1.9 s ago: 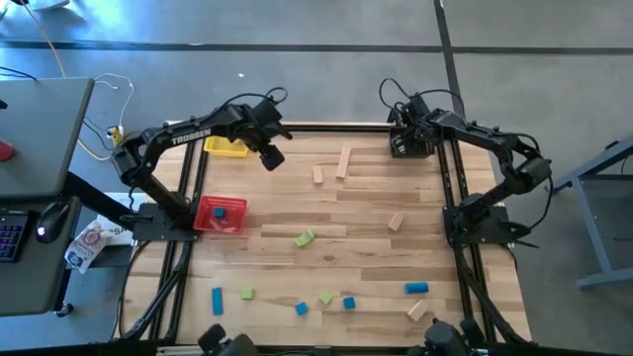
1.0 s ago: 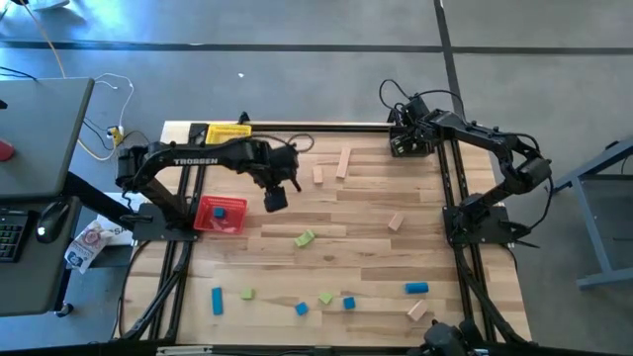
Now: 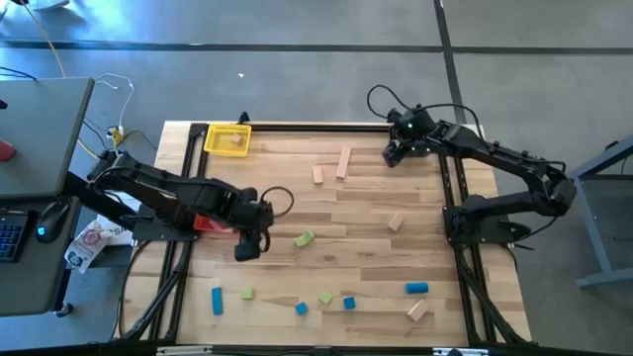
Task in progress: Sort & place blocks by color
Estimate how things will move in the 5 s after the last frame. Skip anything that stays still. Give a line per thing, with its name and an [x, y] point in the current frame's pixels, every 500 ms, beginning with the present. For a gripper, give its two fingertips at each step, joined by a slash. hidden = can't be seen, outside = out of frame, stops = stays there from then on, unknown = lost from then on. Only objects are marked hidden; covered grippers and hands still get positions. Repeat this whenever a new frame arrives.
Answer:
robot's left gripper: [261, 225]/[261, 237] [249, 246]/[249, 260] [228, 274]/[222, 287] [225, 285]/[216, 297] [223, 296]/[212, 305] [222, 297]/[210, 304] [223, 298]/[211, 304] [224, 296]/[212, 302] [225, 296]/[214, 301] [221, 296]/[217, 299] [227, 294]/[223, 298]
robot's right gripper: [387, 148]/[397, 141] [379, 158]/[388, 151] [372, 170]/[381, 162] [369, 176]/[379, 168] [367, 182]/[377, 174] [367, 183]/[376, 175] [367, 183]/[376, 175] [367, 183]/[376, 175] [367, 185]/[376, 177] [365, 198]/[373, 189] [366, 210]/[373, 200]

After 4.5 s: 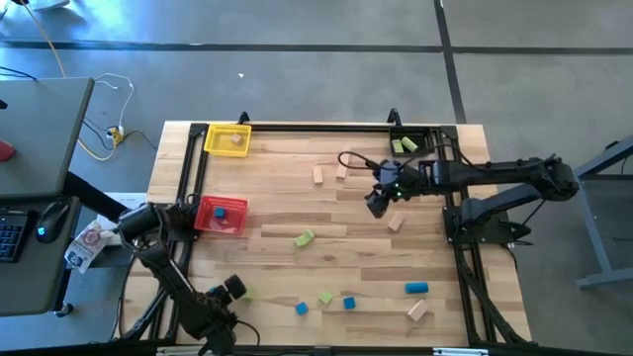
long blue block: [213, 300] hidden hidden hidden hidden hidden hidden [230, 219] hidden hidden hidden
robot's left gripper: [221, 296]/[217, 299] [227, 294]/[223, 298] [242, 264]/[240, 269] [236, 215]/[236, 220] [225, 208]/[225, 213] [227, 211]/[227, 218] [228, 210]/[230, 220] [240, 217]/[242, 228] [247, 223]/[248, 234] stops
robot's right gripper: [365, 198]/[373, 189] [366, 210]/[373, 200] [378, 212]/[387, 203] [379, 209]/[389, 200] [380, 212]/[389, 203] [385, 218]/[393, 209] [388, 219]/[396, 208] [391, 224]/[390, 210] [399, 228]/[392, 216] [401, 226]/[393, 215] [400, 225]/[397, 220]

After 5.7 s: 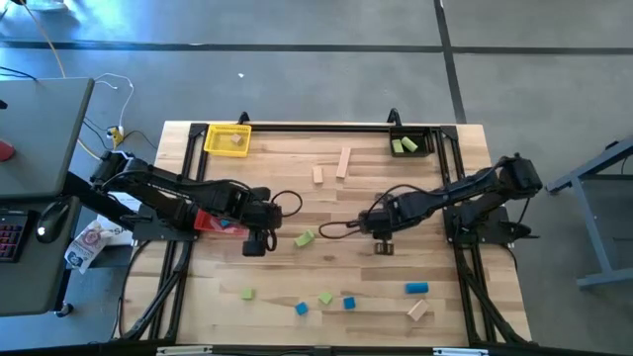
short wooden block: hidden hidden [329, 219] [319, 218] [315, 215] [314, 214] [311, 210] [302, 191] [287, 151] [265, 125] hidden
robot's left gripper: [271, 222]/[270, 234] [287, 223]/[287, 235] [296, 223]/[295, 236] [314, 210]/[314, 229] [321, 206]/[321, 226] [321, 205]/[322, 218] [320, 208]/[320, 216] [298, 181]/[300, 188] [267, 143]/[270, 148] [238, 121]/[243, 125] [228, 125]/[233, 129]
robot's right gripper: [373, 231]/[373, 225] [344, 225]/[345, 219] [327, 222]/[328, 216] [320, 222]/[321, 216] [316, 222]/[317, 216] [316, 221]/[316, 215] [315, 226]/[318, 212] [318, 230]/[321, 215] [321, 234]/[324, 219] [323, 243]/[326, 227] [323, 243]/[326, 227]

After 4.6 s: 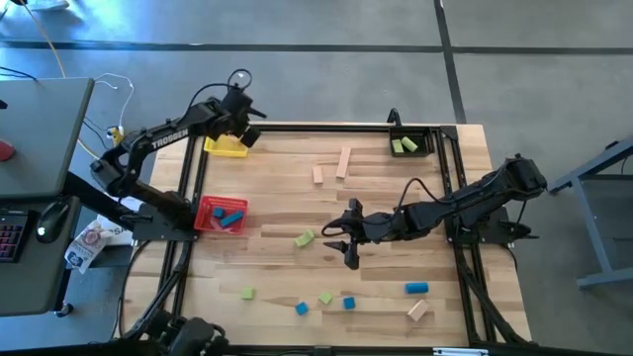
short wooden block: [260, 121] hidden hidden hidden [224, 146] stops
blue cube: [349, 303] [349, 303] [349, 303] [349, 303] [349, 303] [349, 303] [349, 303] [349, 303] [340, 295] [327, 279] [315, 262]
robot's left gripper: [234, 121]/[239, 125] [228, 126]/[233, 130] [228, 126]/[233, 132] [226, 126]/[235, 134] [237, 138]/[245, 148] [264, 169]/[270, 179] [260, 198]/[263, 211] [259, 210]/[261, 223] [263, 218]/[264, 232] [276, 227]/[275, 241] [295, 229]/[294, 244]
robot's right gripper: [324, 243]/[326, 227] [323, 243]/[326, 227] [329, 248]/[332, 234] [340, 274]/[341, 258] [348, 295]/[346, 278] [350, 309]/[346, 292] [348, 312]/[345, 296] [348, 310]/[346, 299] [340, 303]/[339, 296] [322, 285]/[321, 278] [314, 267]/[314, 259]

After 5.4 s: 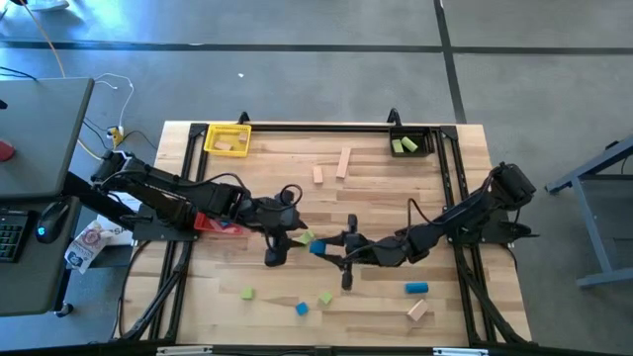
blue cube: [318, 247] [318, 241] [316, 233] [316, 232] [315, 236] [315, 238] [315, 240] [315, 241] [315, 242] [301, 234] [287, 225]
robot's right gripper: [315, 252]/[316, 244] [314, 244]/[316, 236] [313, 237]/[315, 229] [313, 237]/[315, 229] [313, 243]/[314, 235] [312, 244]/[313, 236] [312, 247]/[312, 239] [312, 247]/[312, 239] [312, 252]/[313, 237] [311, 244]/[314, 228] [313, 236]/[317, 220]

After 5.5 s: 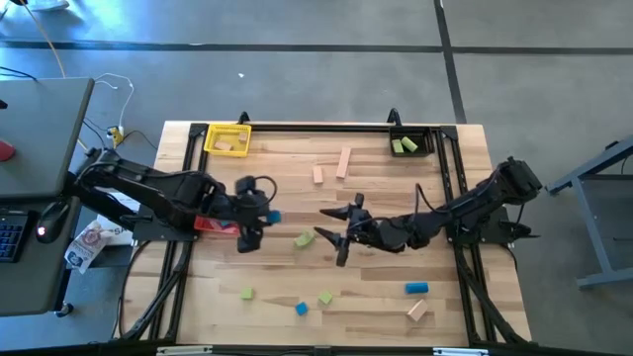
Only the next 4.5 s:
blue cube: [274, 217] hidden hidden hidden hidden [219, 212] stops
robot's left gripper: [271, 214]/[271, 222] [236, 207]/[239, 214] [225, 209]/[228, 216] [223, 203]/[227, 209] [222, 201]/[228, 210] [223, 203]/[229, 212] [224, 203]/[231, 212] [232, 202]/[237, 211] stops
robot's right gripper: [314, 225]/[319, 211] [310, 213]/[315, 199] [305, 176]/[312, 164] [313, 151]/[322, 142] [318, 147]/[328, 140] [320, 152]/[330, 148] [337, 164]/[348, 162] [337, 166]/[349, 166] [335, 169]/[347, 169] [341, 171]/[352, 170]

